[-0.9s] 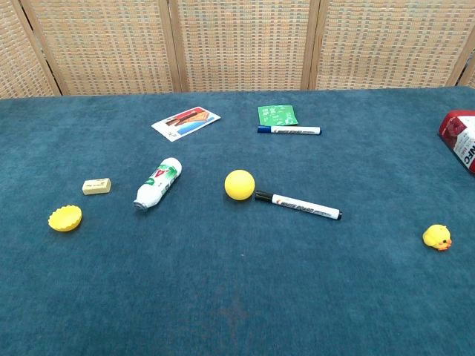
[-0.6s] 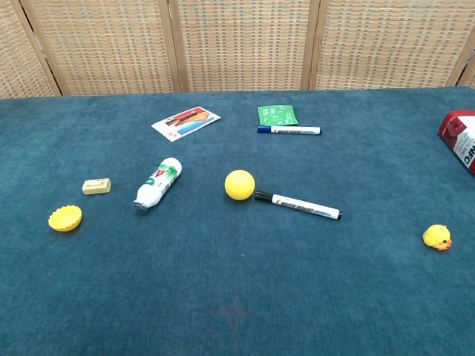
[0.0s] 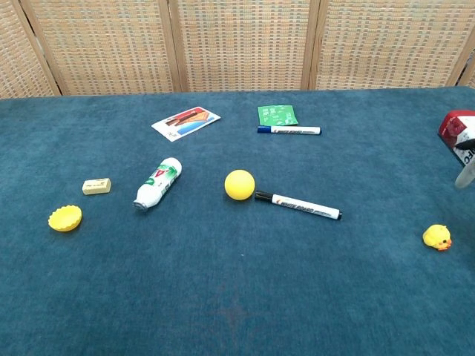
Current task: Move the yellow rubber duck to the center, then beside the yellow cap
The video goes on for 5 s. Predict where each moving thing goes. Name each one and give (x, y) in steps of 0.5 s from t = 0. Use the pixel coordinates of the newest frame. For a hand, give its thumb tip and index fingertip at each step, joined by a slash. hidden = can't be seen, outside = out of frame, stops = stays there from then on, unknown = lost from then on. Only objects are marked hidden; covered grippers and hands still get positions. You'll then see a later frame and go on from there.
yellow rubber duck: (437, 237) (437, 237) (437, 237) (437, 237) (436, 237) (415, 225) (333, 211) (240, 232) (228, 243) (232, 247) (232, 247)
right robot hand: (474, 226)/(458, 186) (450, 245)/(426, 212) (442, 249)/(420, 219) (444, 246)/(426, 224) (444, 245)/(429, 225) (424, 233)/(406, 213) (345, 218)/(319, 200) (249, 237)/(228, 224) (236, 248)/(217, 236) (275, 226)/(221, 178) outside

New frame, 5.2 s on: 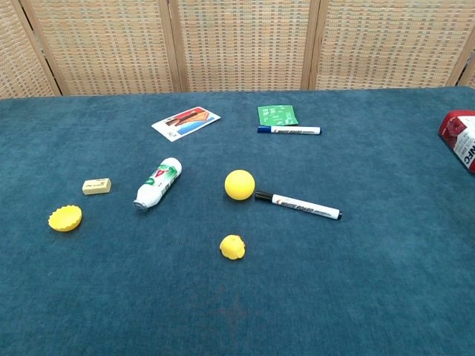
yellow rubber duck: (232, 247) (232, 247) (232, 247) (232, 247) (232, 247) (233, 245) (234, 242) (199, 199) (86, 193) (51, 204) (58, 208)
left robot hand: outside (64, 167)/(109, 114) (170, 218)/(216, 183) (194, 241)/(230, 216) (210, 254)/(243, 231) (221, 255)/(247, 235) (228, 253)/(246, 237) (194, 211)/(210, 192) (83, 205)/(97, 186) (47, 215)/(62, 196) (53, 217)/(68, 200)

